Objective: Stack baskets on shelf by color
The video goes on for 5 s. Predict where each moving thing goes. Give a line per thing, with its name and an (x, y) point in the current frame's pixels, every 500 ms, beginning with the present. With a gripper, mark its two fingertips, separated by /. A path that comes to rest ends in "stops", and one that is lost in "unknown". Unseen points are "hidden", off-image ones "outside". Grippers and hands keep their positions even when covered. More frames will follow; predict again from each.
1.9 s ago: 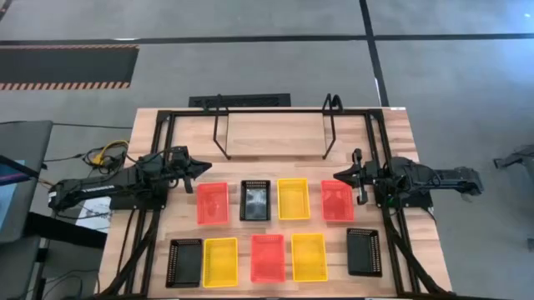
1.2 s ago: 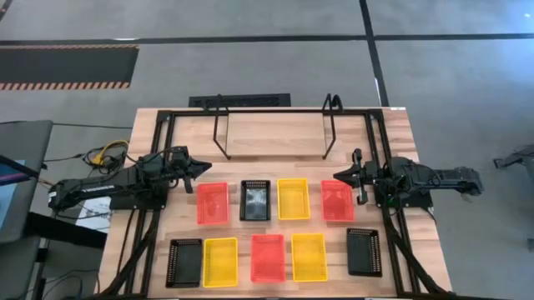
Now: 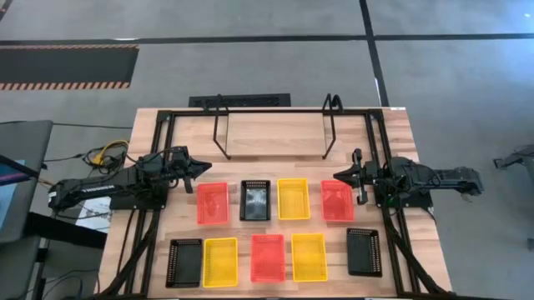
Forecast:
robot's left gripper: (212, 165)/(212, 165) (212, 165)/(212, 165) (212, 163)/(212, 163) (211, 159)/(211, 159) (211, 158)/(211, 158) (199, 139)/(199, 142) (198, 139)/(198, 143) stops
robot's right gripper: (334, 178)/(334, 175) (334, 178)/(334, 175) (334, 178)/(334, 175) (346, 166)/(345, 164) (356, 157)/(355, 154) (368, 138)/(367, 134) (362, 129)/(363, 122) (357, 152)/(364, 147) (353, 179)/(361, 173) (345, 198)/(354, 194) (341, 202)/(350, 199)

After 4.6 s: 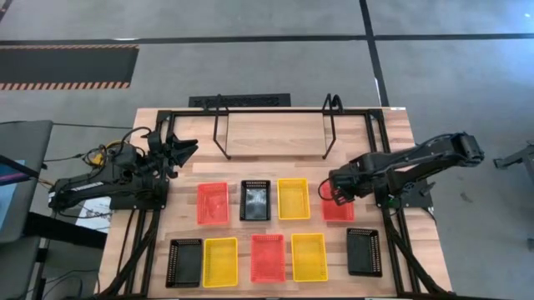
red plastic basket: (337, 201) (337, 203) (335, 204) (305, 173) (290, 121) (290, 127) (290, 128) (291, 128) (290, 130) (277, 136) (282, 136)
robot's right gripper: (348, 200)/(357, 196) (343, 202)/(351, 199) (341, 200)/(341, 200) (311, 160)/(311, 160) (298, 113)/(298, 113) (299, 123)/(299, 123) (302, 123)/(302, 123) (302, 126)/(302, 126) (295, 125)/(295, 125) (287, 133)/(287, 133) (296, 133)/(296, 133)

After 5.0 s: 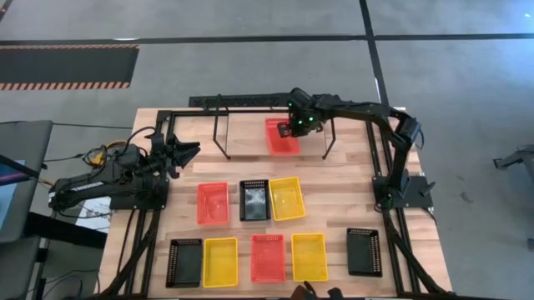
robot's right gripper: (294, 134)/(294, 134) (301, 129)/(302, 128) (297, 131)/(302, 129) (282, 124)/(288, 122) (266, 121)/(270, 120) (277, 133)/(278, 133) (281, 131)/(281, 131) (282, 132)/(282, 132) (288, 145)/(288, 145) (299, 139)/(299, 139) (298, 134)/(298, 134)

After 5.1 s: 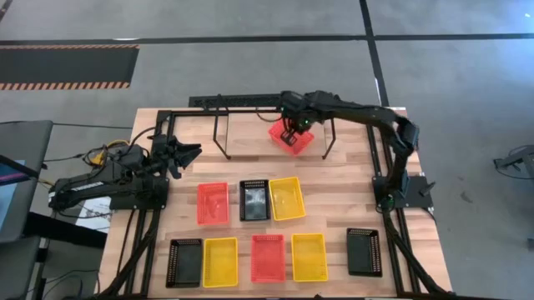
red plastic basket: (291, 135) (291, 135) (293, 134) (298, 130) (300, 127) stops
robot's left gripper: (202, 146)/(202, 150) (202, 146)/(202, 150) (202, 146)/(202, 150) (202, 146)/(202, 150) (202, 146)/(202, 150) (203, 151)/(204, 153) (205, 153)/(205, 153) (201, 176)/(201, 176) (201, 202)/(201, 202) (197, 205)/(203, 206) (194, 204)/(204, 205)
robot's right gripper: (292, 129)/(292, 129) (262, 152)/(262, 152) (269, 138)/(269, 138) (277, 121)/(277, 121) (281, 115)/(281, 115) (277, 108)/(277, 108) (318, 105)/(318, 105) (320, 112)/(320, 112) (322, 116)/(322, 115) (323, 119)/(323, 119) (324, 120)/(324, 120)

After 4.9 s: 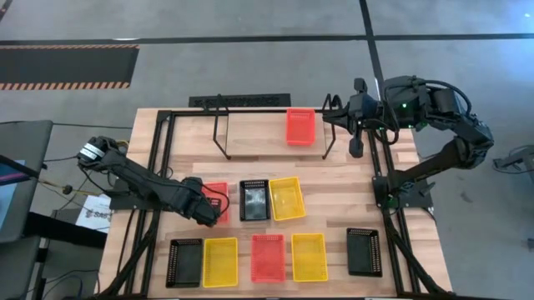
red plastic basket: (213, 203) (213, 203) (213, 203) (219, 203) (220, 178) (224, 146) (244, 122) (268, 112) (291, 118) (285, 115) (278, 112)
robot's left gripper: (193, 205)/(204, 206) (189, 208)/(200, 209) (199, 210)/(209, 210) (206, 207)/(206, 207) (209, 177)/(209, 177) (209, 137)/(209, 137) (235, 113)/(235, 113) (258, 103)/(258, 103) (281, 112)/(281, 112) (263, 124)/(263, 124) (266, 106)/(266, 106)
robot's right gripper: (324, 120)/(324, 120) (323, 120)/(323, 120) (323, 120)/(323, 119) (323, 120)/(323, 119) (320, 114)/(320, 114) (299, 120)/(299, 119) (335, 131)/(335, 131) (317, 133)/(319, 132) (325, 132)/(326, 131) (330, 131)/(331, 130) (327, 123)/(331, 120)

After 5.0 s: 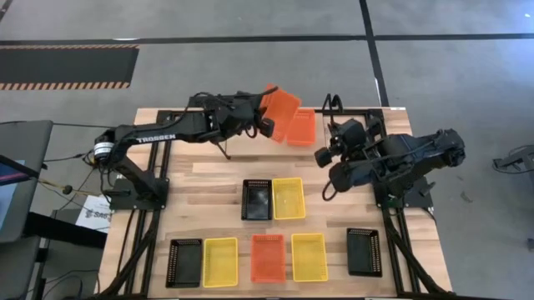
red plastic basket: (278, 112) (282, 110) (285, 107) (285, 107) (282, 105) (282, 100) (286, 101) (287, 103) (286, 103) (280, 112) (310, 105)
robot's left gripper: (266, 106)/(266, 106) (268, 94)/(268, 94) (269, 96)/(269, 96) (270, 96)/(270, 96) (270, 97)/(270, 97) (268, 90)/(268, 90) (271, 91)/(271, 91) (272, 94)/(272, 94) (272, 94)/(272, 95) (254, 90)/(265, 100) (212, 108)/(222, 116)
robot's right gripper: (327, 123)/(331, 120) (302, 108)/(310, 104) (286, 112)/(296, 107) (299, 122)/(309, 116) (300, 112)/(311, 106) (296, 115)/(307, 109) (299, 107)/(310, 102) (301, 103)/(310, 98) (304, 105)/(305, 105) (301, 108)/(301, 108) (322, 96)/(322, 95)

